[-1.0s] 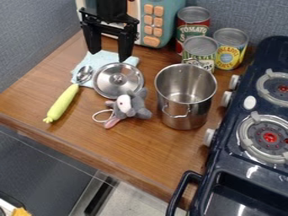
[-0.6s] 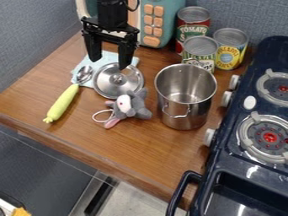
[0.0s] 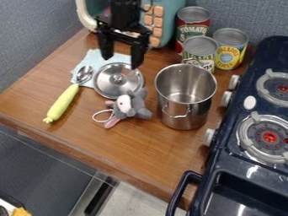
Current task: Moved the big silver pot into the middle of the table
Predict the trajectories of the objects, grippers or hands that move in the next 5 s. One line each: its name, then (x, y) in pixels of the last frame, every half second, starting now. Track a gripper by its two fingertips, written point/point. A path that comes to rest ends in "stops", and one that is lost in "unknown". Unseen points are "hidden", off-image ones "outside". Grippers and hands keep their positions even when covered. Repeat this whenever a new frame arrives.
big silver pot: (185, 96) (185, 96) (185, 96) (185, 96) (185, 96) (178, 78) (170, 59) (168, 58) (167, 61) (170, 69) (168, 75)
black robot gripper: (107, 59)/(135, 69) (126, 57)/(155, 67) (140, 61)/(169, 74) (140, 77)/(167, 90) (150, 83)/(163, 88) (145, 66)/(155, 69) (140, 49)/(147, 51) (143, 52)/(152, 47) (145, 63)/(153, 55) (148, 77)/(155, 68) (147, 85)/(154, 75)

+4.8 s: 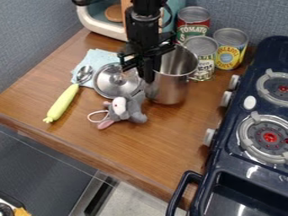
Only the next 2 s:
big silver pot: (170, 74) (167, 76) (165, 76) stops
black robot gripper: (148, 83)/(155, 74) (144, 87)/(151, 78) (139, 87)/(148, 78) (131, 79)/(154, 71) (126, 74)/(157, 66)

